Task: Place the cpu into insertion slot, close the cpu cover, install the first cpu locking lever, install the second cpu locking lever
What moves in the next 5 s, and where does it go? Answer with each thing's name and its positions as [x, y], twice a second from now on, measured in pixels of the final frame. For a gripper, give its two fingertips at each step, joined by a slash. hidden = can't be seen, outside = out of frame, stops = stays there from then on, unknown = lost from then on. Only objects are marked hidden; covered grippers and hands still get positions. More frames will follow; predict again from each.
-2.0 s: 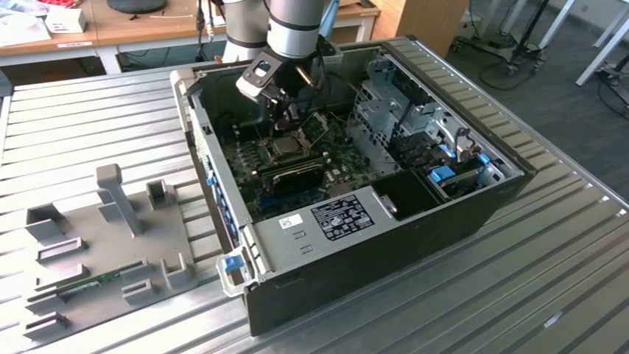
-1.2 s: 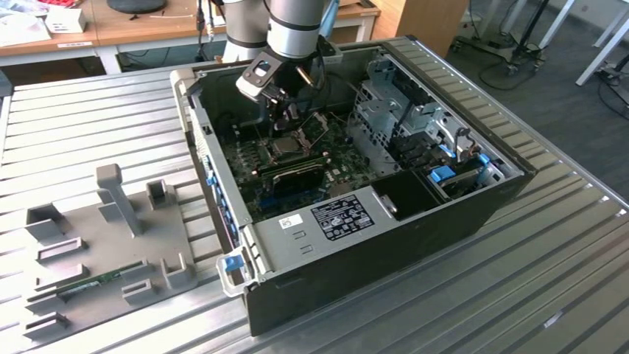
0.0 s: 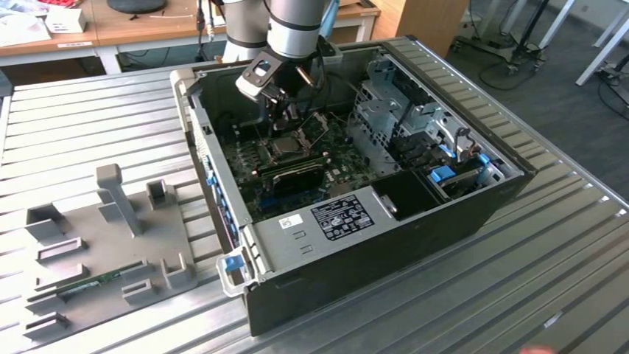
gripper: [278, 137]/[278, 137] [278, 137]/[278, 137] [279, 137]/[278, 137] [285, 135]/[285, 135] [290, 134]/[290, 134] stops

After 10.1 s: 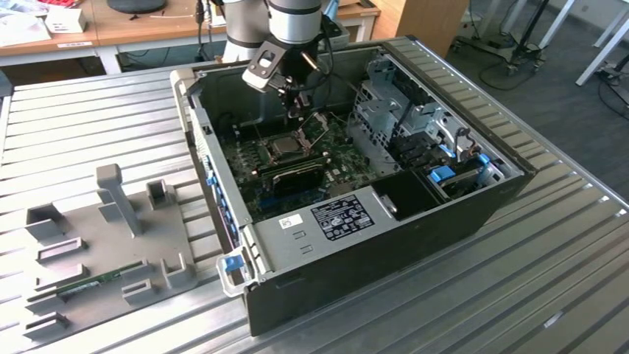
gripper: [292, 125]/[292, 125] [296, 124]/[295, 124] [300, 123]/[299, 123] [306, 121]/[306, 121] [312, 120]/[312, 119] [314, 119]/[314, 119] [314, 117]/[314, 117] [315, 117]/[315, 117] [320, 116]/[320, 115] [326, 114]/[326, 114] [330, 113]/[330, 113]

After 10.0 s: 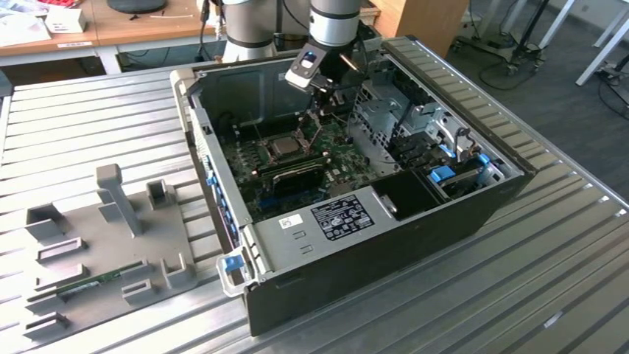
metal CPU socket cover: [310, 128] [305, 128] [301, 129] [292, 138] [285, 147] stops
gripper: [323, 121]/[323, 121] [317, 123]/[317, 122] [311, 124]/[311, 124] [311, 124]/[311, 124] [309, 125]/[309, 125] [308, 126]/[308, 126] [307, 126]/[307, 126] [302, 128]/[302, 128] [297, 130]/[297, 130] stops

